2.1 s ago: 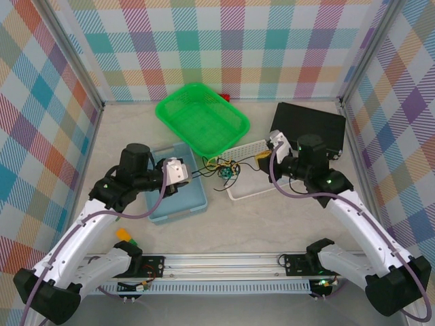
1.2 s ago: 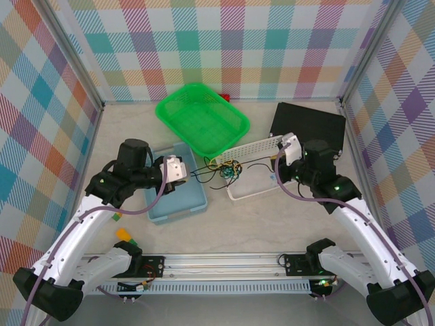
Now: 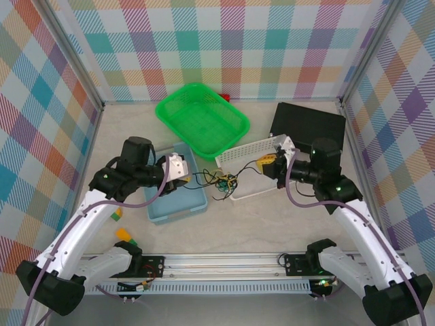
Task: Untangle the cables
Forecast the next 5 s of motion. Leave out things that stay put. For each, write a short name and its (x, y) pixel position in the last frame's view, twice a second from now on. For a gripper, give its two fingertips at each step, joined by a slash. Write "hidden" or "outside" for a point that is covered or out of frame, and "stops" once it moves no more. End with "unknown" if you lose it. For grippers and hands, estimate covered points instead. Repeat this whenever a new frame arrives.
tangled black, green and yellow cable bundle: (223, 181) (243, 177) (237, 177) (230, 178) (236, 179) (240, 180) (237, 178) (233, 168) (232, 164) (228, 162) (226, 158)
short yellow cable: (219, 176) (239, 179) (233, 179) (226, 179) (231, 180) (234, 181) (231, 180) (226, 171) (226, 164) (222, 162) (220, 158)
robot's left gripper: (190, 176)/(190, 177) (194, 179)/(196, 190) (194, 169)/(198, 191) (209, 164)/(215, 184) (220, 167)/(226, 185) (229, 180)/(229, 180) (225, 182)/(225, 182) (217, 177)/(218, 178) (206, 178)/(206, 178) (195, 173)/(195, 174) (192, 164)/(193, 165)
robot's right gripper: (258, 162)/(258, 162) (247, 155)/(247, 155) (245, 155)/(245, 154) (245, 153)/(245, 153) (245, 153)/(246, 153) (246, 152)/(246, 152) (264, 142)/(264, 142) (282, 138)/(282, 138) (291, 135)/(292, 135) (298, 137)/(298, 137) (285, 153)/(285, 153)

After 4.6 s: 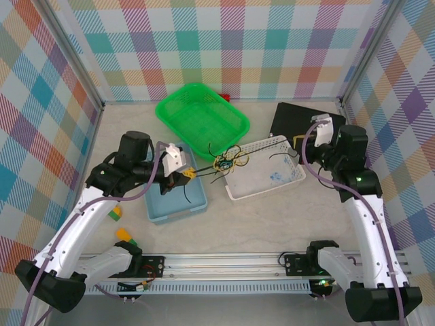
tangled black, green and yellow cable bundle: (227, 162) (225, 157) (223, 153) (213, 150) (212, 150) (215, 156) (225, 172) (221, 174) (218, 174) (218, 173) (220, 171)
short yellow cable: (221, 162) (220, 157) (218, 151) (209, 145) (211, 145) (215, 152) (222, 169) (220, 170) (217, 170) (216, 168) (218, 166)
robot's left gripper: (193, 174)/(194, 175) (197, 160)/(197, 161) (204, 150)/(204, 150) (198, 142)/(199, 142) (201, 140)/(202, 140) (211, 145)/(211, 146) (215, 161)/(215, 162) (213, 165)/(213, 165) (211, 164)/(211, 165) (205, 155)/(210, 165) (191, 160)/(199, 177)
robot's right gripper: (298, 138)/(299, 138) (281, 159)/(281, 159) (285, 164)/(285, 164) (279, 172)/(283, 171) (275, 176)/(281, 171) (257, 181)/(260, 168) (237, 181)/(237, 161) (225, 184)/(224, 168) (221, 175)/(221, 172) (224, 171)/(224, 171) (226, 165)/(226, 165)

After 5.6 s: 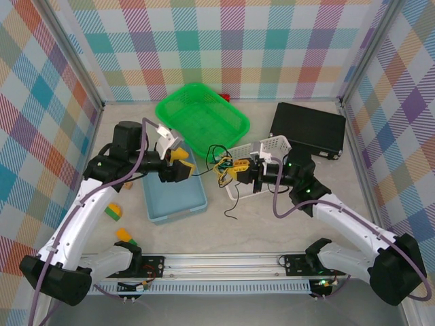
tangled black, green and yellow cable bundle: (222, 168) (220, 179) (219, 184) (217, 186) (216, 189) (216, 192) (215, 194) (215, 196) (217, 197) (223, 203) (233, 205)
short yellow cable: (220, 164) (219, 177) (217, 181) (216, 183) (215, 186) (214, 189) (214, 192) (213, 193) (215, 194) (214, 196) (208, 196)
robot's left gripper: (187, 156)/(194, 167) (190, 157)/(193, 170) (201, 166)/(201, 178) (205, 172)/(205, 172) (204, 175)/(204, 175) (208, 179)/(208, 180) (208, 180)/(208, 180) (210, 181)/(210, 182) (212, 183)/(212, 183) (216, 186)/(216, 187) (208, 170)/(211, 188)
robot's right gripper: (229, 169)/(229, 169) (229, 180)/(229, 180) (227, 185)/(227, 185) (223, 186)/(223, 186) (223, 192)/(223, 188) (230, 200)/(231, 183) (232, 188)/(234, 181) (227, 190)/(229, 178) (232, 207)/(231, 183) (226, 205)/(222, 190) (238, 201)/(238, 200)

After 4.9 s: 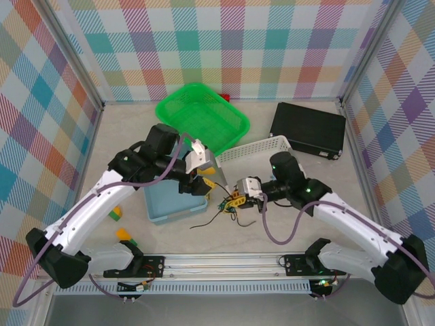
tangled black, green and yellow cable bundle: (228, 207) (255, 199) (283, 190) (310, 190) (326, 196) stops
robot's left gripper: (214, 174)/(215, 187) (190, 174)/(198, 192) (190, 183)/(197, 196) (191, 186)/(198, 198) (189, 189)/(197, 202) (191, 191)/(199, 200) (198, 192)/(204, 196) (202, 197)/(207, 201) (205, 200)/(206, 201) (205, 198)/(205, 198) (203, 194)/(203, 195)
robot's right gripper: (231, 201)/(231, 201) (261, 192)/(262, 191) (280, 189)/(280, 188) (318, 183)/(319, 183) (332, 181)/(338, 184) (317, 154)/(332, 162) (277, 163)/(286, 166) (263, 169)/(271, 170) (264, 170)/(272, 170) (264, 169)/(272, 170) (265, 173)/(272, 171)

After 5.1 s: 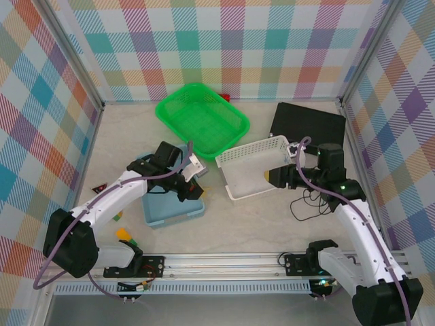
short yellow cable: (207, 191) (211, 176) (214, 168) (216, 169) (217, 169) (218, 167) (224, 160) (223, 162) (226, 162) (229, 165) (231, 142)
robot's left gripper: (204, 193)/(204, 193) (209, 178)/(209, 179) (210, 169)/(210, 169) (212, 170)/(212, 170) (213, 172)/(213, 172) (210, 167)/(214, 175) (216, 171)/(223, 180) (218, 164)/(225, 170) (222, 165)/(222, 165) (212, 159)/(212, 159) (198, 162)/(198, 162)
robot's right gripper: (265, 174)/(272, 172) (264, 179)/(271, 175) (258, 179)/(262, 174) (234, 185)/(237, 175) (221, 176)/(223, 168) (223, 169)/(223, 169) (227, 163)/(228, 163) (226, 166)/(227, 166) (228, 166)/(228, 166) (245, 170)/(245, 170) (254, 163)/(254, 163)

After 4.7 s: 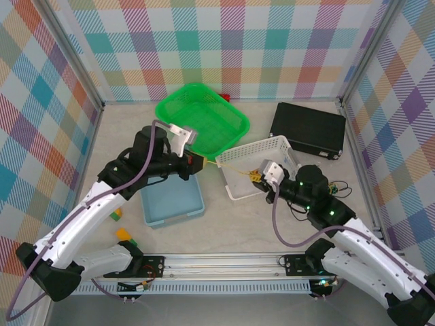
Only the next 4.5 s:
short yellow cable: (230, 168) (231, 126) (229, 127) stops
white perforated basket: (260, 168) (260, 168) (260, 168) (260, 168) (260, 168) (260, 168) (251, 170) (238, 175) stops
robot's left gripper: (204, 158)/(204, 158) (198, 163)/(198, 163) (165, 152)/(184, 155) (166, 147)/(185, 151) (206, 156)/(218, 160) (243, 165)/(243, 165) (220, 167)/(221, 167) (206, 168)/(206, 168) (215, 155)/(226, 158) (222, 169)/(230, 173)
robot's right gripper: (251, 174)/(251, 174) (248, 143)/(248, 143) (227, 121)/(228, 121) (223, 124)/(235, 125) (302, 148)/(314, 155) (316, 169)/(326, 179) (319, 172)/(330, 183) (325, 185)/(336, 195) (326, 181)/(338, 185) (325, 185)/(335, 186)

